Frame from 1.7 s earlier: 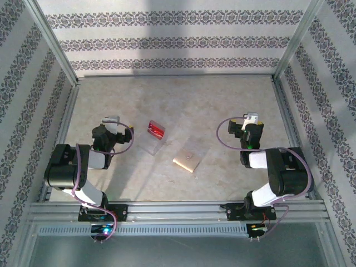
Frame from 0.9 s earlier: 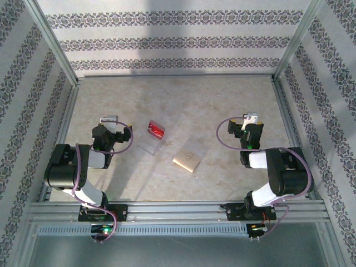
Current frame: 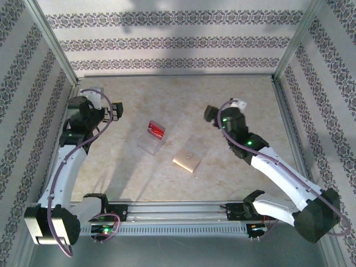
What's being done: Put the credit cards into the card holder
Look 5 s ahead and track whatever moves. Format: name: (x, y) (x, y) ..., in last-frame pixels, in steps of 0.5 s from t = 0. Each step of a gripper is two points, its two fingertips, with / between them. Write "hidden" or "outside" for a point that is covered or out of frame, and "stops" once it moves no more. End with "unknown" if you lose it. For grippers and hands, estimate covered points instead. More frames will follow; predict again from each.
clear plastic card stand: (152, 139) (152, 139) (152, 139) (152, 139) (152, 139) (152, 140) (151, 141) (166, 129) (202, 129) (217, 138) (220, 143)
red credit cards: (156, 131) (156, 131) hidden hidden hidden hidden hidden (167, 121) (205, 123) (221, 132) (225, 137)
robot's left gripper: (97, 102)/(119, 103) (104, 125)/(123, 126) (106, 127)/(124, 127) (107, 126)/(126, 127) (107, 126)/(126, 127) (107, 126)/(126, 127) (107, 126)/(126, 127) stops
robot's right gripper: (212, 107)/(231, 114) (174, 134)/(191, 139) (159, 136)/(171, 140) (160, 137)/(168, 140) (160, 138)/(164, 141) (161, 139)/(161, 139) (163, 139)/(163, 139) (176, 127)/(176, 127) (211, 132)/(212, 132) (229, 143)/(229, 143) (230, 148)/(231, 149)

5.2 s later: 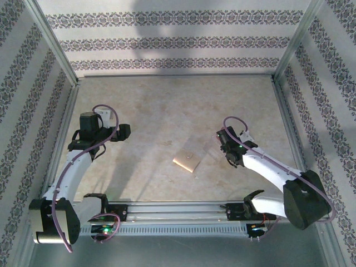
robot's left gripper: (110, 127)/(128, 128) (110, 128)/(128, 128) (110, 128)/(128, 128) (109, 127)/(128, 127) (110, 127)/(128, 127) (134, 138)/(149, 138) (160, 158)/(168, 156) (166, 162)/(173, 160) (169, 162)/(176, 159) (175, 160)/(179, 157) (179, 156)/(180, 156)
robot's right gripper: (229, 147)/(233, 150) (226, 146)/(236, 152) (193, 145)/(210, 143) (176, 155)/(192, 150) (181, 159)/(195, 158) (183, 162)/(193, 163) (191, 166)/(201, 168) (192, 166)/(198, 168) (192, 167)/(197, 169) (192, 167)/(197, 169) (188, 166)/(195, 168)

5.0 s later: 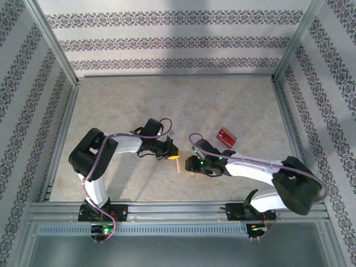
beige card holder wallet: (185, 161) (177, 150) (174, 146) (174, 146) (175, 147) (175, 149) (177, 156) (180, 162) (178, 165) stops
robot's left gripper: (179, 156)/(180, 156) (173, 144)/(173, 144) (168, 140)/(168, 140) (168, 140)/(169, 140) (169, 141)/(169, 141) (169, 143)/(169, 143) (173, 150)/(173, 150) (175, 157)/(175, 157) (171, 159)/(177, 158) (155, 143)/(168, 146) (149, 142)/(162, 149)
robot's right gripper: (188, 166)/(195, 168) (188, 154)/(197, 155) (169, 148)/(177, 148) (174, 147)/(180, 147) (175, 146)/(179, 146) (186, 148)/(186, 148) (196, 153)/(205, 154) (192, 156)/(202, 157) (186, 156)/(196, 157) (183, 157)/(190, 157) (179, 158)/(180, 158)

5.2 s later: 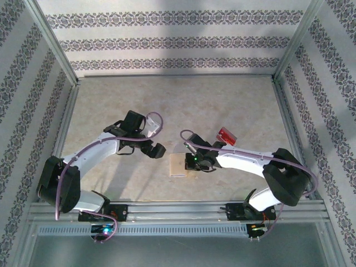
beige card holder wallet: (178, 165) (178, 165) (178, 165) (177, 164) (176, 159) (175, 154) (172, 152) (172, 152) (173, 154) (175, 156) (175, 157)
robot's left gripper: (151, 142)/(164, 152) (165, 153)/(175, 168) (171, 162)/(178, 179) (169, 158)/(174, 173) (165, 152)/(171, 164) (157, 143)/(166, 157) (151, 137)/(162, 151) (152, 138)/(164, 151) (157, 148)/(163, 156) (159, 152)/(167, 160) (167, 146)/(176, 154)
robot's right gripper: (188, 166)/(189, 166) (194, 166)/(194, 166) (193, 167)/(193, 167) (193, 166)/(193, 166) (192, 166)/(192, 166) (191, 165)/(191, 165) (190, 164)/(190, 164) (191, 164)/(191, 164) (195, 164)/(195, 164) (196, 164)/(196, 164) (195, 160)/(195, 160)

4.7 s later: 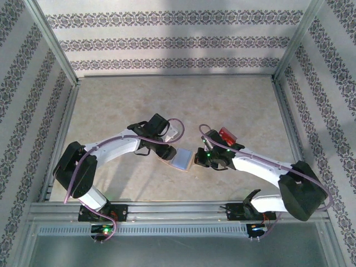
robot's left gripper: (164, 146)/(172, 155) (171, 149)/(178, 155) (173, 154)/(180, 158) (174, 158)/(180, 161) (175, 159)/(178, 161) (178, 163)/(179, 164) (178, 163)/(179, 164) (178, 163)/(179, 163) (175, 162)/(179, 164) (170, 150)/(175, 152) (162, 142)/(169, 144)
robot's right gripper: (196, 161)/(196, 161) (192, 160)/(192, 160) (189, 160)/(189, 160) (189, 161)/(189, 161) (189, 162)/(189, 162) (191, 159)/(191, 160) (186, 162)/(189, 164) (184, 164)/(187, 165) (183, 163)/(185, 165) (179, 161)/(182, 162) (167, 156)/(173, 159)

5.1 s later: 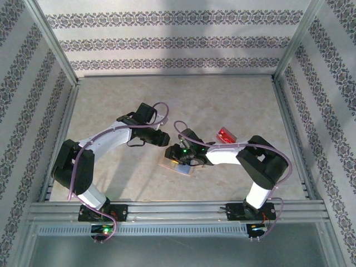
robot's left gripper: (160, 140)/(168, 143) (157, 137)/(164, 139) (156, 136)/(164, 139) (160, 126)/(169, 132) (180, 123)/(192, 136) (182, 129)/(195, 141) (184, 131)/(197, 141) (186, 134)/(199, 142) (195, 136)/(204, 141) (199, 140)/(207, 144) (197, 142)/(207, 147)
robot's right gripper: (165, 156)/(171, 159) (160, 159)/(165, 161) (165, 153)/(171, 155) (191, 141)/(202, 143) (225, 128)/(242, 134) (226, 130)/(242, 138) (223, 130)/(236, 138) (221, 136)/(233, 144) (223, 138)/(237, 144) (224, 136)/(239, 139) (225, 140)/(240, 142)

